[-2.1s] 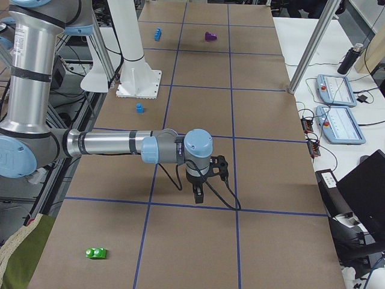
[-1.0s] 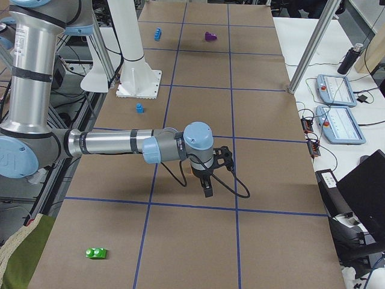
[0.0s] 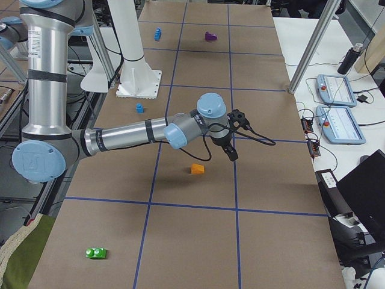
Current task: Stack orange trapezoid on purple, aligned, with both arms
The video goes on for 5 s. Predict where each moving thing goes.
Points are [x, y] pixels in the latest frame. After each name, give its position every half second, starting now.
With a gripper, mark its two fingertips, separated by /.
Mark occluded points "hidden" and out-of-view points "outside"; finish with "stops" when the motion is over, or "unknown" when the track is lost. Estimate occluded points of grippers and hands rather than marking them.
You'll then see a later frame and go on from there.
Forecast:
purple trapezoid block: [211, 37] [211, 37] [211, 37] [211, 37] [211, 37] [211, 37] [211, 38] [210, 44] [208, 54] [206, 65] [203, 78]
robot's left gripper: outside [222, 11]/[222, 16] [215, 27]/[215, 33] [210, 32]/[210, 37] [209, 35]/[209, 38] [209, 36]/[208, 39] [208, 37]/[208, 39] [210, 37]/[210, 39] [212, 48]/[211, 51] [200, 67]/[199, 70] [199, 80]/[199, 83]

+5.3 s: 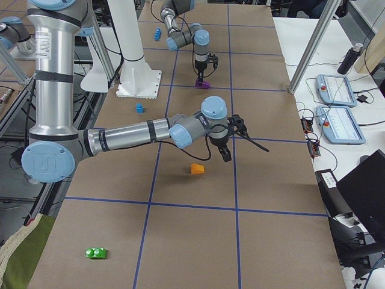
robot's left gripper: [200, 83]/[200, 86] [200, 83]/[200, 86] [200, 84]/[200, 87] [200, 84]/[200, 87] [203, 75]/[202, 83] [209, 44]/[206, 52] [224, 10]/[219, 17] outside/[219, 5] stops
robot's right gripper: [218, 143]/[226, 159] [218, 143]/[226, 159] [218, 143]/[226, 159] [218, 144]/[226, 160] [218, 145]/[226, 161] [208, 155]/[214, 172] [199, 157]/[202, 173] [199, 159]/[201, 174] [198, 164]/[200, 177] [196, 167]/[197, 175] [196, 167]/[197, 172]

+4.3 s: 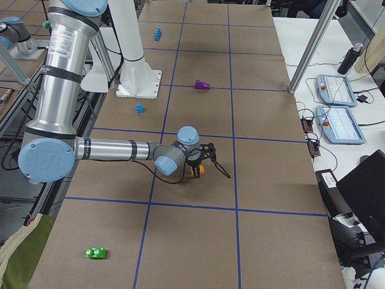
orange trapezoid block: [197, 169] [199, 166] [201, 161] [210, 126] [218, 95] [212, 87] [207, 79] [203, 74] [202, 76] [202, 78] [201, 79]
robot's right gripper: [196, 167]/[198, 176] [196, 168]/[197, 174] [199, 159]/[200, 165] [214, 129]/[215, 134] [216, 92]/[216, 96] [209, 73]/[209, 77] [205, 70]/[204, 74] [200, 75]/[200, 78] stops

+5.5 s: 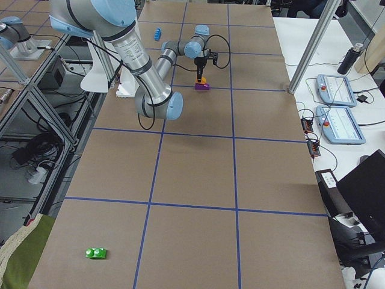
robot's right gripper: [200, 79]/[199, 82] [199, 79]/[199, 83] [199, 80]/[199, 83] [198, 81]/[198, 84] [198, 81]/[198, 85] [198, 80]/[198, 86] [201, 74]/[201, 83] [215, 75]/[216, 85] [230, 92]/[234, 103] [234, 122]/[242, 136] [214, 161]/[222, 179]

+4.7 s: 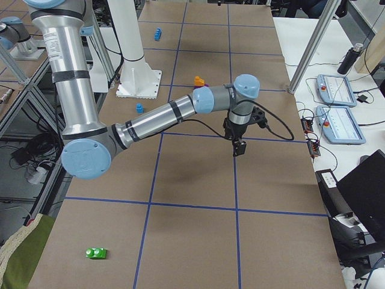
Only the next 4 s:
robot's left gripper: [220, 2]/[218, 7] outside/[215, 1] outside stops
robot's right gripper: [227, 138]/[235, 154] [209, 172]/[215, 191] [204, 180]/[209, 200] stops

